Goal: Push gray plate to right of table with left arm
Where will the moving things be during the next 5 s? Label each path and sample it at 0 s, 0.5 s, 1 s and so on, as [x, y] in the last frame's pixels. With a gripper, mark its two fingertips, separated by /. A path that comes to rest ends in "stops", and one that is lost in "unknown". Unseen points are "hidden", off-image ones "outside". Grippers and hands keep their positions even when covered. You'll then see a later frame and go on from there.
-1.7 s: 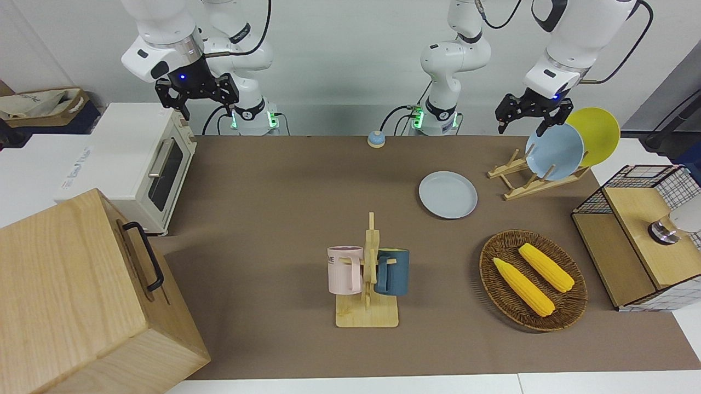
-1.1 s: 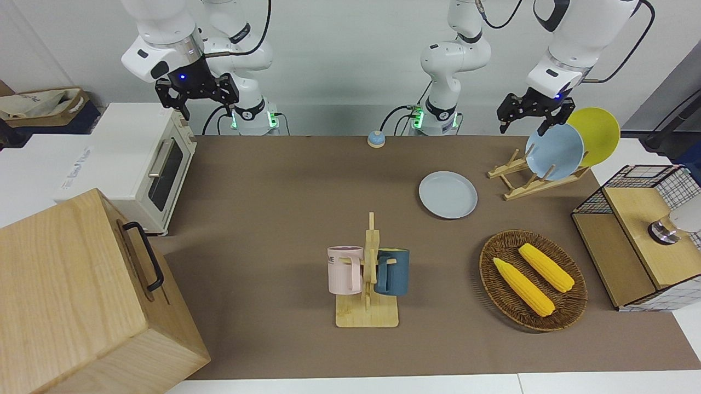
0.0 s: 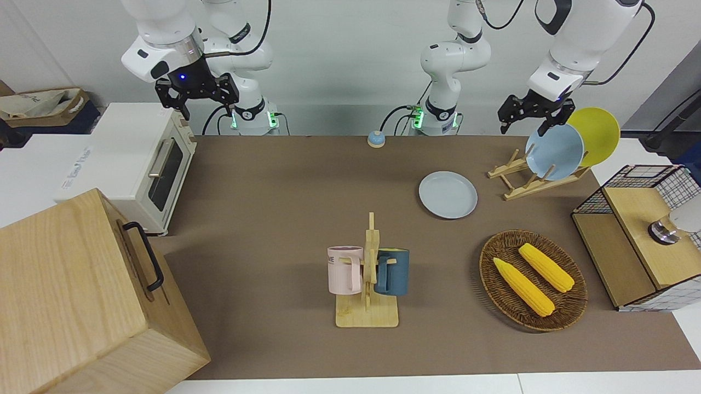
right gripper: [503, 135]/[541, 137] [500, 138]/[537, 140] [497, 141]/[533, 144] [494, 145]/[529, 148] [491, 149]/[524, 152] [488, 153]/[520, 157] [486, 156]/[517, 159] [486, 158]/[516, 160] [484, 160]/[515, 162] [479, 163]/[510, 164] [475, 166]/[505, 167]

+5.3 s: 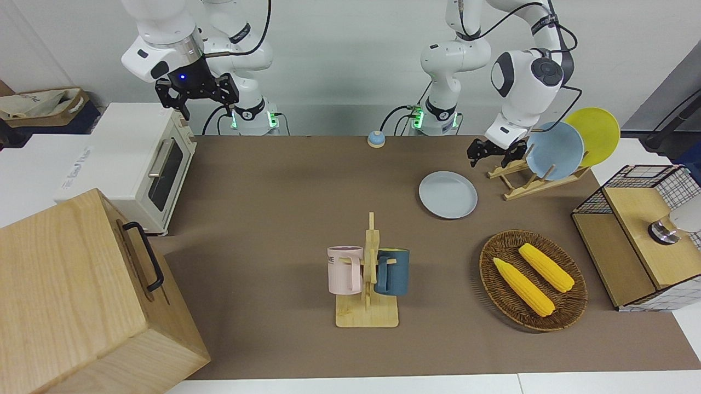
right gripper: [472, 167]/[503, 169] [464, 174]/[493, 175] [460, 177]/[488, 178] [456, 182]/[484, 183] [455, 186]/[482, 187] [454, 189]/[481, 190] [454, 189]/[480, 190] [456, 191]/[476, 192] [463, 193]/[466, 193] stops

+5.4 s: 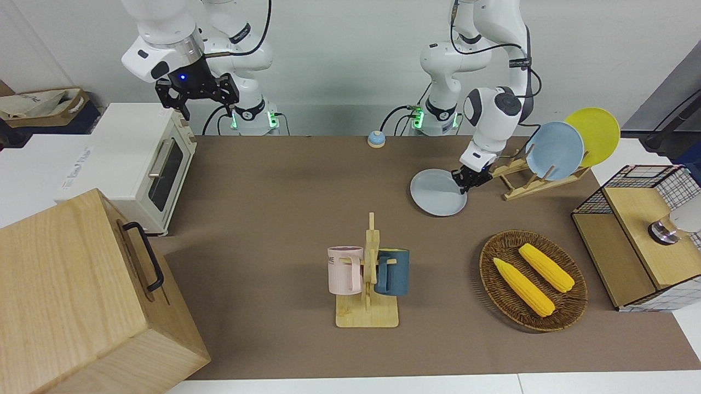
gray plate: [438, 193] [413, 191] [391, 190] [382, 191] [355, 194] [346, 195] [336, 196] [327, 197] [322, 197] stops
right gripper: [461, 193]/[464, 193] [436, 192]/[439, 192] [414, 188]/[417, 188] [405, 188]/[408, 188] [378, 192]/[381, 192] [369, 192]/[372, 192] [360, 192]/[363, 192] [351, 193]/[355, 193] [346, 193]/[349, 193] [338, 194]/[346, 194] [335, 195]/[352, 195]

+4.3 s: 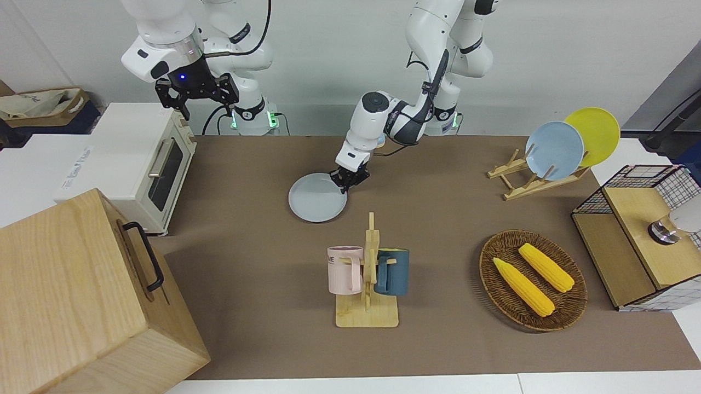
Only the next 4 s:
right gripper: [341, 193]/[344, 193] [335, 195]/[349, 195] [335, 196]/[356, 195] [335, 197]/[362, 195] [340, 198]/[368, 196] [346, 198]/[374, 196] [360, 194]/[389, 191] [390, 185]/[421, 184] [442, 163]/[474, 166]

